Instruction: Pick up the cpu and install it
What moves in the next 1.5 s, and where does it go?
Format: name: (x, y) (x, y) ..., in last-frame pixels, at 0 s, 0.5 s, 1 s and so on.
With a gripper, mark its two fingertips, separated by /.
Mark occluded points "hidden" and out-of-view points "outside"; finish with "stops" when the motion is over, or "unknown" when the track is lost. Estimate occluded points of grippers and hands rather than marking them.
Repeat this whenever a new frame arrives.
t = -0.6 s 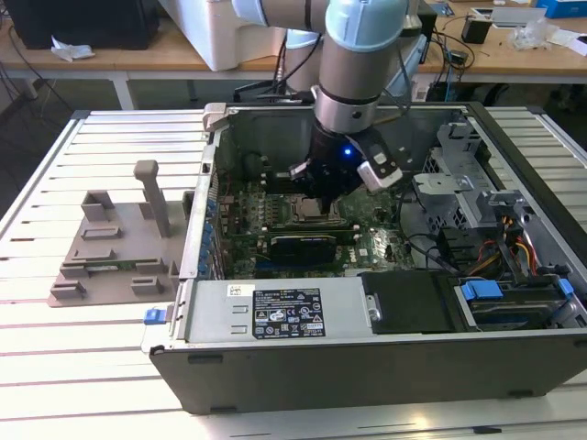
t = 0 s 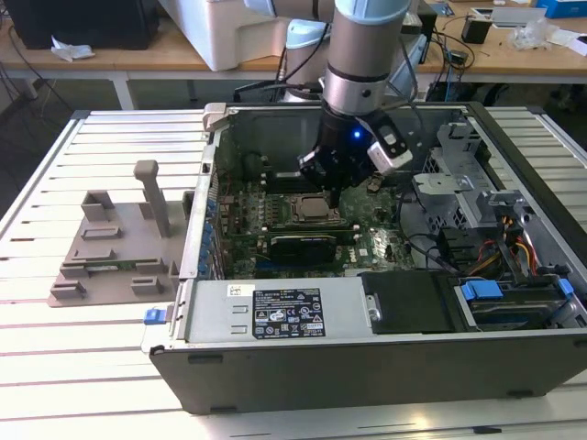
gripper: (331, 206)/(331, 206) (333, 196)/(332, 196) (333, 190)/(333, 190) (335, 179)/(334, 179)

